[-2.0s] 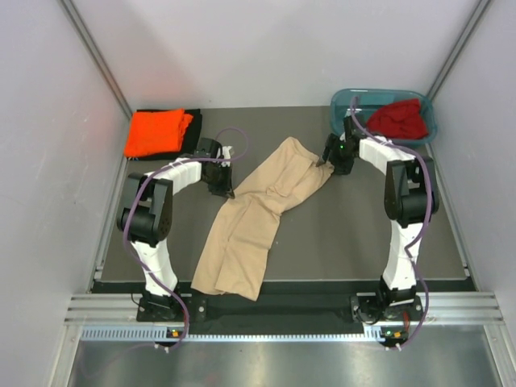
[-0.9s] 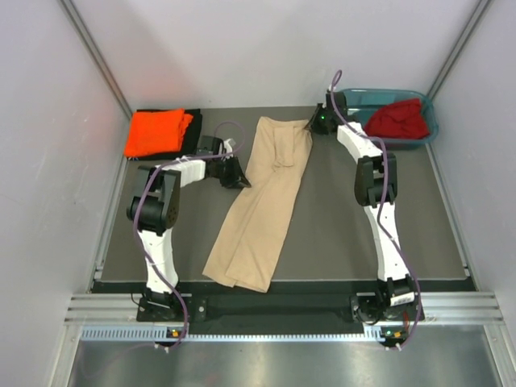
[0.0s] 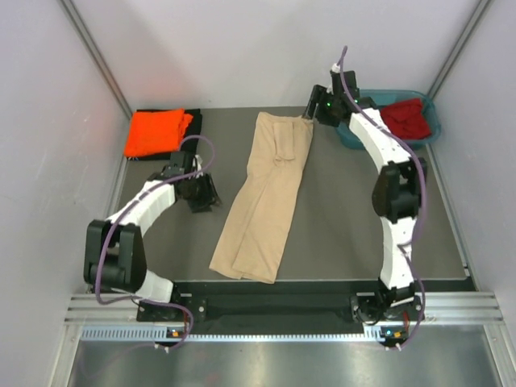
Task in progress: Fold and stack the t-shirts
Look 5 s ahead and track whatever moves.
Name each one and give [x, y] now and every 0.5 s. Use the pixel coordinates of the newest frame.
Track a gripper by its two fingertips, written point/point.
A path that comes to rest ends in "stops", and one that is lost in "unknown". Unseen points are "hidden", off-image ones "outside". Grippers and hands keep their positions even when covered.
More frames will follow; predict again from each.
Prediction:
beige t-shirt: [265, 197] [265, 197] [265, 197] [265, 197] [265, 197] [266, 198] [268, 197] [272, 181] [274, 171] [275, 168] [275, 166]
robot's left gripper: [213, 210]/[223, 205] [209, 246]/[219, 240] [212, 259]/[220, 253] [213, 266]/[219, 260] [212, 269]/[217, 264] [215, 267]/[215, 267] [220, 274]/[220, 274] [228, 219]/[228, 219] [247, 173]/[247, 173] [253, 163]/[253, 163] [254, 162]/[254, 162]
robot's right gripper: [302, 118]/[318, 123] [270, 239]/[285, 240] [266, 271]/[277, 275] [266, 270]/[275, 275] [267, 272]/[275, 277] [277, 278]/[277, 278] [278, 280]/[278, 280] [292, 227]/[292, 227] [301, 184]/[301, 184] [301, 177]/[301, 177] [300, 174]/[300, 174]

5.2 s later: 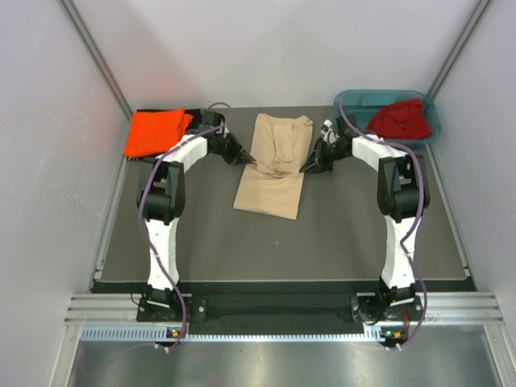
beige t-shirt: [275, 166] [275, 165] [275, 165] [275, 165] [275, 165] [275, 165] [275, 165] [275, 165] [275, 165] [275, 165] [269, 178]
robot's left gripper: [254, 161]/[254, 161] [250, 154]/[255, 149] [234, 168]/[241, 165] [236, 191]/[241, 188] [238, 190]/[243, 187] [236, 194]/[244, 188] [236, 200]/[245, 195] [235, 202]/[244, 197] [234, 209]/[243, 204] [237, 209]/[241, 207] [239, 220]/[239, 220]
robot's right gripper: [301, 172]/[301, 172] [301, 160]/[305, 163] [299, 159]/[306, 162] [270, 167]/[275, 169] [271, 168]/[277, 169] [280, 151]/[286, 152] [285, 146]/[291, 148] [293, 189]/[303, 193] [295, 212]/[303, 218] [293, 210]/[301, 216] [297, 218]/[297, 218]

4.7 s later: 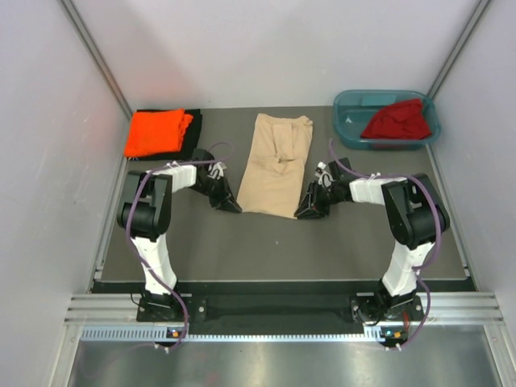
beige t-shirt: [275, 165] [264, 189] stops
robot's left gripper: [241, 211]/[241, 211] [236, 242]/[236, 241] [228, 226]/[235, 221] [254, 195]/[255, 194] [256, 189]/[258, 187] [249, 186]/[250, 185] [231, 172]/[239, 169] [225, 234]/[233, 228] [228, 252]/[236, 243] [232, 248]/[238, 240] [235, 246]/[237, 245]
robot's right gripper: [295, 215]/[298, 217] [303, 234]/[303, 234] [299, 201]/[307, 203] [278, 194]/[280, 195] [269, 193]/[271, 194] [276, 186]/[278, 187] [282, 175]/[290, 178] [300, 216]/[311, 219] [295, 240]/[305, 245] [293, 234]/[302, 240] [293, 234]/[302, 240]

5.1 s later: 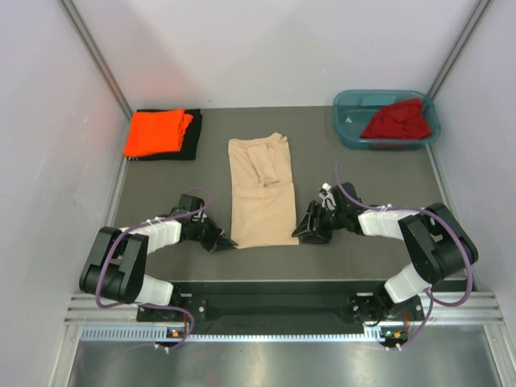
beige t-shirt: [262, 193] [262, 193] [262, 193] [262, 193] [262, 198] [259, 203] [259, 188] [258, 182] stops
robot's left gripper: [236, 245]/[236, 245] [237, 244]/[237, 244] [237, 244]/[237, 244] [237, 243]/[237, 243] [233, 241]/[233, 241] [227, 249]/[227, 249] [230, 196]/[230, 196] [230, 161]/[230, 161] [232, 159]/[232, 159] [230, 154]/[233, 152] [227, 148]/[230, 145]
robot's right gripper: [293, 235]/[301, 240] [295, 239]/[302, 245] [291, 236]/[297, 242] [295, 239]/[295, 239] [295, 246]/[295, 246] [293, 250]/[293, 250] [287, 181]/[287, 181] [280, 154]/[280, 154] [277, 152]/[277, 152] [274, 146]/[276, 148] [279, 139]/[283, 144]

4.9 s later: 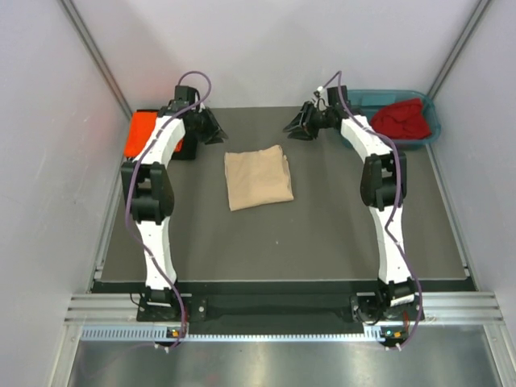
robot's left gripper: [223, 141]/[227, 138] [250, 178]/[252, 176] [246, 201]/[247, 200] [250, 188]/[251, 187] [242, 216]/[244, 215] [253, 161]/[254, 159] [252, 165]/[253, 163] [236, 156]/[240, 153] [226, 173]/[233, 169] [228, 186]/[234, 181] [248, 196]/[250, 194]
robot's right gripper: [282, 133]/[286, 138] [264, 180]/[267, 182] [285, 199]/[286, 200] [274, 184]/[276, 185] [282, 211]/[284, 212] [268, 156]/[270, 158] [281, 162]/[283, 164] [290, 157]/[293, 160] [282, 166]/[285, 169] [291, 200]/[294, 202] [281, 190]/[285, 191]

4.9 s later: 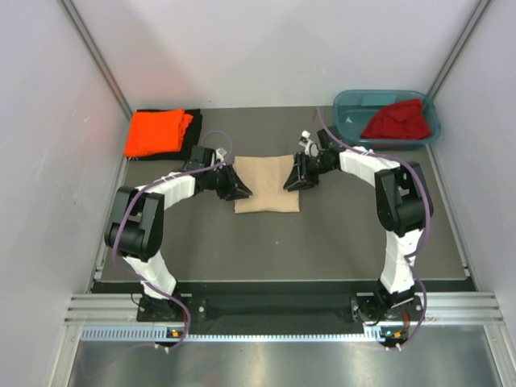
robot's left gripper: [249, 195]/[251, 193] [239, 206]/[241, 204] [214, 201]/[225, 196] [190, 205]/[207, 194] [171, 219]/[187, 203] [173, 226]/[186, 208] [175, 224]/[187, 205] [194, 220]/[200, 199] [219, 209]/[224, 187] [234, 185]/[239, 163] [239, 181]/[245, 164]
robot's right gripper: [284, 189]/[287, 191] [291, 211]/[295, 213] [290, 193]/[298, 192] [247, 201]/[266, 177] [247, 227]/[248, 205] [243, 225]/[241, 209] [245, 209]/[245, 205] [242, 204]/[242, 204] [246, 193]/[246, 193] stops

